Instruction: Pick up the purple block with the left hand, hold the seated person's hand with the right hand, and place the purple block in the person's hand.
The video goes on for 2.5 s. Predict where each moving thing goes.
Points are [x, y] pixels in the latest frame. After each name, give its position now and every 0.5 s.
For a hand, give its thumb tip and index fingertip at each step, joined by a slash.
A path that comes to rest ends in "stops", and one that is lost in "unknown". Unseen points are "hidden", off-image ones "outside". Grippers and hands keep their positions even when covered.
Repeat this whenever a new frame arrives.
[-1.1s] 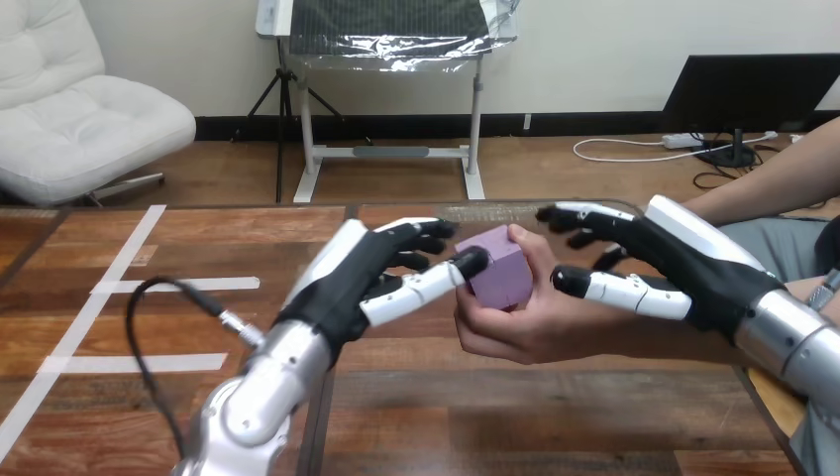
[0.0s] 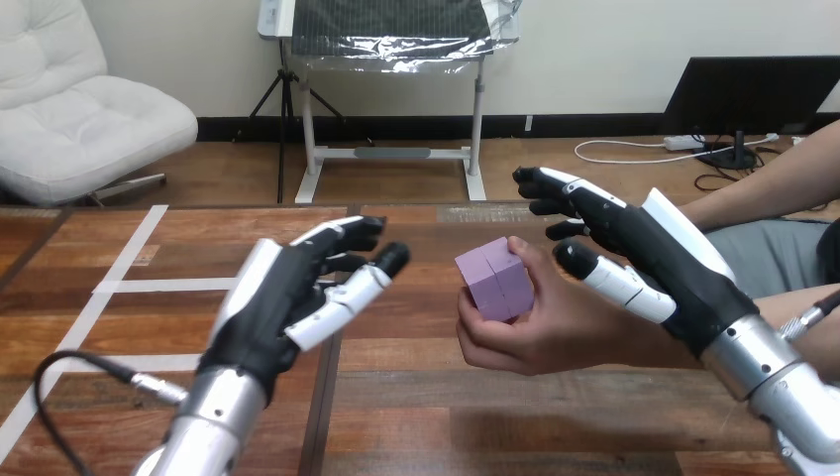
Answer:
left robot hand: [402, 251]/[382, 225] [360, 236]/[348, 207] [334, 227]/[334, 198] [304, 218]/[320, 185] [271, 207]/[305, 170] [252, 201]/[297, 162]
right robot hand: [558, 250]/[515, 174] [573, 240]/[517, 167] [591, 238]/[516, 153] [620, 246]/[518, 153] [652, 256]/[522, 157] [671, 262]/[524, 159]

